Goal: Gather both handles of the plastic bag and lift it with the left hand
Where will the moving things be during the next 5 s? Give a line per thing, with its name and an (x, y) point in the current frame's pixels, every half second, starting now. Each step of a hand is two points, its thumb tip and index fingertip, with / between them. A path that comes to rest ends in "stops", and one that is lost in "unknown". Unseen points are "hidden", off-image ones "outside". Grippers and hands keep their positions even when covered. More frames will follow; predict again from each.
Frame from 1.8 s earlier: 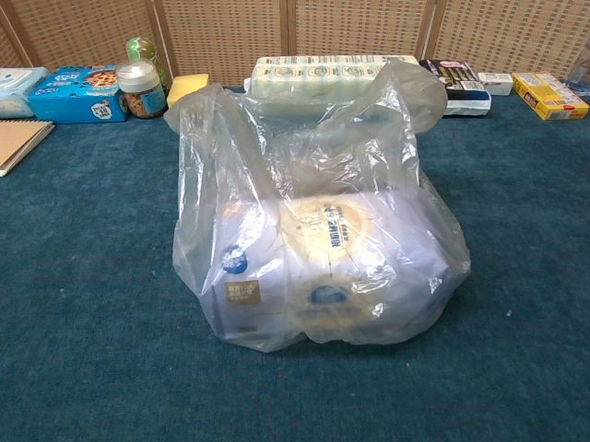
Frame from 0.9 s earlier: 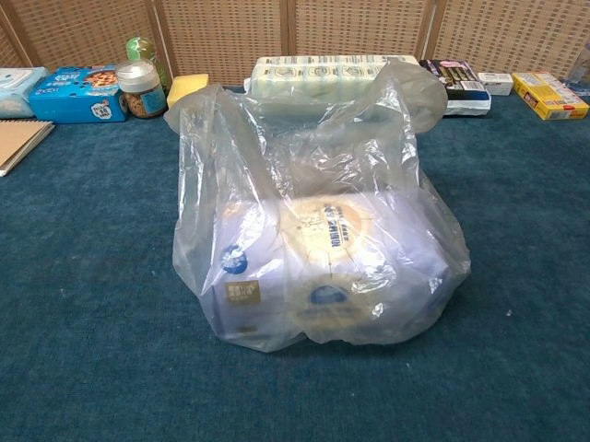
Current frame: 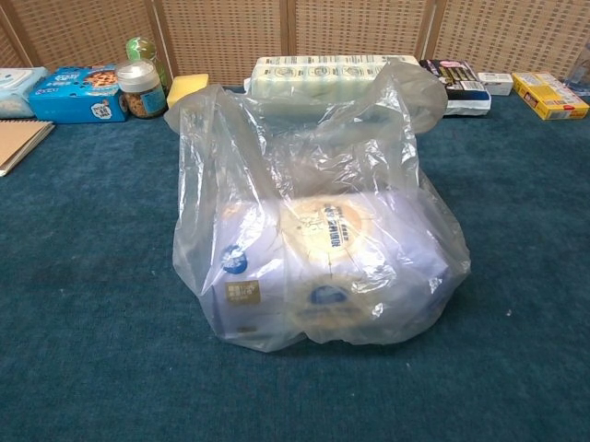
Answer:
translucent plastic bag with tissue pack inside: (314, 219) (314, 219) (314, 219) (314, 219) (317, 220) (318, 218) (315, 210) (308, 198) (307, 206) (315, 215) (300, 198)
left robot hand: outside (0, 103)/(34, 100) (87, 102)/(143, 109) (184, 104)/(224, 103) (248, 63)/(267, 83) (237, 23)/(275, 61) (206, 0)/(268, 36) (154, 0)/(237, 23) (147, 0)/(227, 51) (184, 0)/(262, 57) (135, 0)/(205, 23)

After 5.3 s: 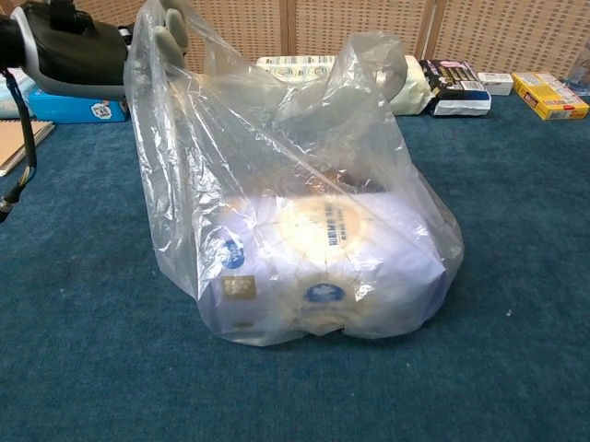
translucent plastic bag with tissue pack inside: (291, 188) (301, 215) (311, 224) (303, 212) (295, 195) (287, 176) (289, 155) (294, 151) (303, 152) stops
left robot hand: (106, 0)/(171, 3) (142, 7)/(205, 79) (180, 0)/(254, 68) (147, 0)/(200, 15) outside outside outside outside outside outside outside

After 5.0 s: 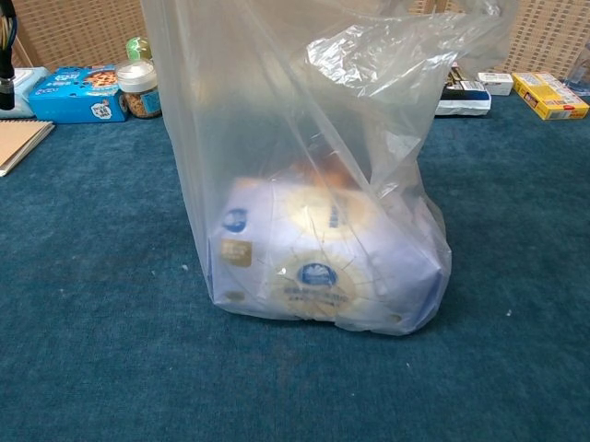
translucent plastic bag with tissue pack inside: (307, 152) (310, 157) (311, 158) (310, 160) (304, 162) (297, 163) (294, 167) (293, 168) (292, 168) (294, 166) (296, 163)
right robot hand: outside outside (537, 89)/(509, 11) (494, 93)/(480, 29) (469, 59)/(472, 22) (493, 14)/(488, 0) (512, 31)/(492, 10) (506, 103)/(455, 35) (474, 97)/(431, 26) (486, 76)/(442, 8) (465, 90)/(438, 30)

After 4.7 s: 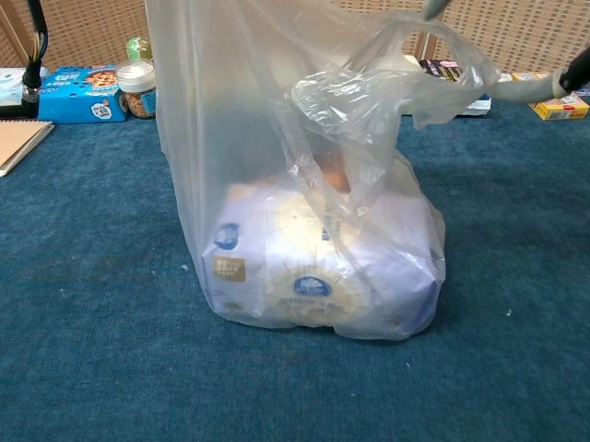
translucent plastic bag with tissue pack inside: (294, 166) (297, 162) (296, 159) (294, 158) (296, 156) (303, 155) (317, 153) (325, 151) (319, 152) stops
right robot hand: (482, 89)/(427, 17) (453, 91)/(445, 39) (450, 68)/(454, 27) (461, 44)/(454, 5) outside outside outside outside outside outside outside

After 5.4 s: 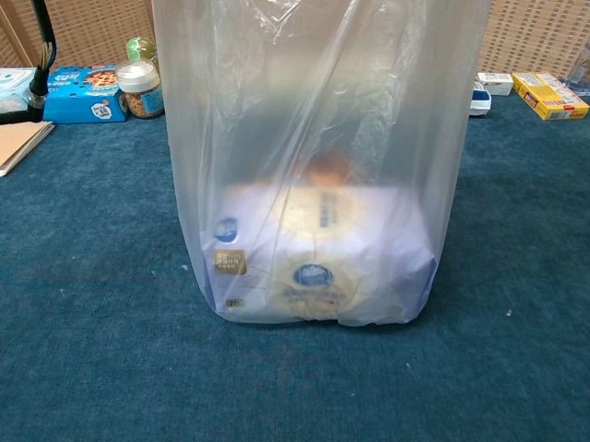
translucent plastic bag with tissue pack inside: (319, 152) (320, 152) (322, 154) (324, 157) (325, 161) (327, 162) (334, 163) (337, 166) (333, 166) (330, 163) (323, 157)

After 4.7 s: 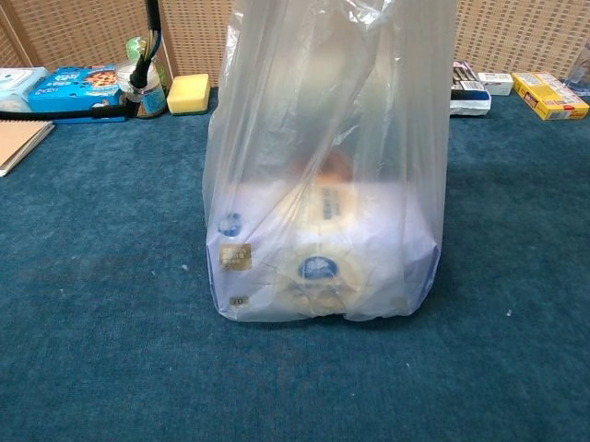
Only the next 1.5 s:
translucent plastic bag with tissue pack inside: (328, 161) (319, 154) (312, 143) (319, 132)

